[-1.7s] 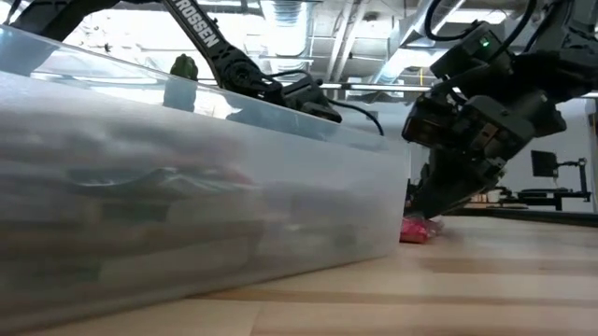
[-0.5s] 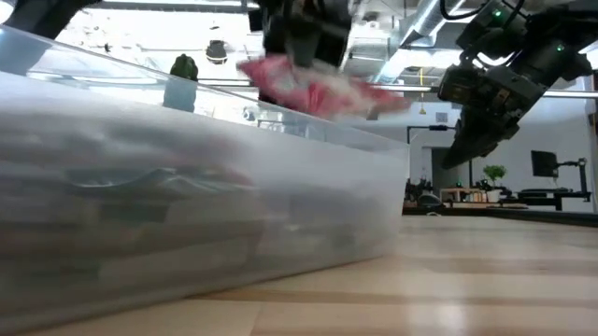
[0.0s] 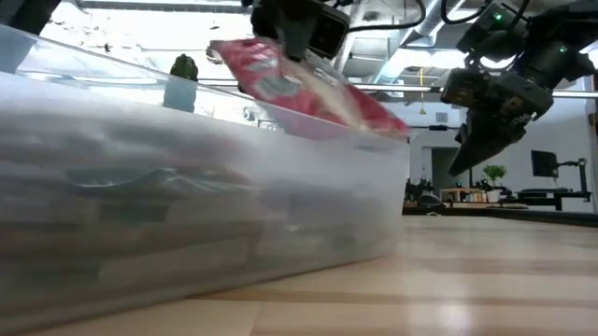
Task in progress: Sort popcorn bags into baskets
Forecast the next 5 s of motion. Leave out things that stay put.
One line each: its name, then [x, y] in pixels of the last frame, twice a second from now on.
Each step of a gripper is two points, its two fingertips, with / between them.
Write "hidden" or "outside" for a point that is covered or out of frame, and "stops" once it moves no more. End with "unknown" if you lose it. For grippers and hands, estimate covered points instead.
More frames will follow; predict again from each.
red popcorn bag: [304, 91] [287, 91] [271, 91] [254, 103] [255, 116] [267, 128] [266, 135] [248, 141] [227, 147] [210, 147] [207, 131]
translucent plastic bin: [187, 189] [187, 189] [187, 189] [187, 189] [187, 189] [187, 189] [187, 189] [187, 189] [187, 189] [189, 187] [198, 179]
robot's left gripper: [310, 60]/[311, 57] [294, 54]/[295, 53] [279, 52]/[280, 51] [264, 74]/[265, 73] [261, 88]/[264, 80] [276, 89]/[281, 74] [264, 102]/[285, 57] [198, 102]/[217, 72] [113, 112]/[118, 108] [112, 151]/[113, 150] [176, 138]/[177, 137]

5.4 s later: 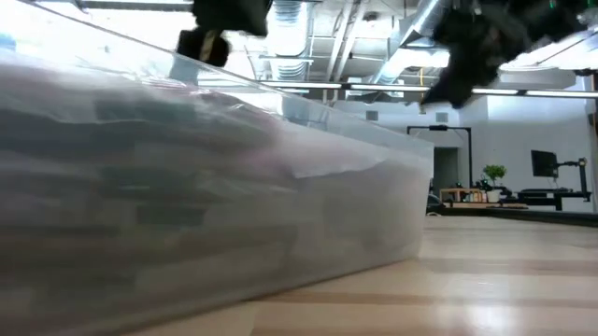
robot's left gripper: [278, 37]/[278, 36] outside outside outside [157, 57]/[156, 57] [142, 24]/[141, 23] [154, 70]/[153, 69] [165, 107]/[165, 106] stops
robot's right gripper: [424, 105]/[423, 106] [447, 24]/[446, 26] outside [479, 57]/[477, 62] [470, 85]/[468, 90] stops

